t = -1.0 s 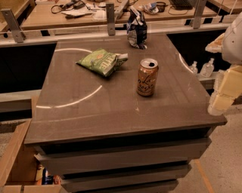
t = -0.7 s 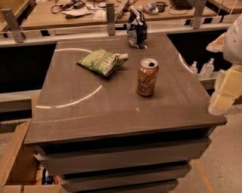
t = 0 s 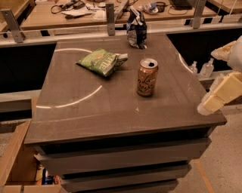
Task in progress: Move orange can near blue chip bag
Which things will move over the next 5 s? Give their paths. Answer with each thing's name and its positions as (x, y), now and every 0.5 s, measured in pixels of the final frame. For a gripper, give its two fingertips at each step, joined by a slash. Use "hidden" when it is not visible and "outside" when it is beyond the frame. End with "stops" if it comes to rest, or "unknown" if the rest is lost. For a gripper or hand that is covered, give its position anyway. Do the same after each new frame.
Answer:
orange soda can: (147, 77) (147, 77) (147, 77) (147, 77) (147, 77) (147, 77) (147, 77) (147, 77) (147, 77) (150, 73) (160, 65)
robot gripper: (202, 111)/(213, 54) (188, 111)/(208, 60) (172, 113)/(193, 68) (170, 110)/(192, 68) (163, 103)/(191, 65) (154, 103)/(179, 68) (146, 101)/(169, 67) (138, 94)/(159, 64) (136, 85)/(148, 69) (139, 80)/(150, 66) (149, 70)/(160, 59)

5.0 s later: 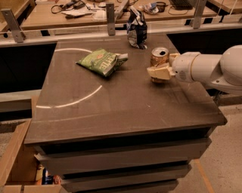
orange soda can: (160, 65) (168, 59) (169, 57) (169, 49) (170, 40) (166, 37) (164, 35) (162, 35) (160, 36) stops
robot gripper: (149, 70)/(160, 59) (157, 65)/(169, 54) (158, 63)/(171, 52) (159, 53)/(171, 44) (160, 44)/(171, 37) (157, 40)/(168, 33) (154, 38)/(165, 31) (153, 36)/(163, 30) (151, 37)/(162, 31) (145, 39)/(165, 29) (141, 42)/(170, 29)

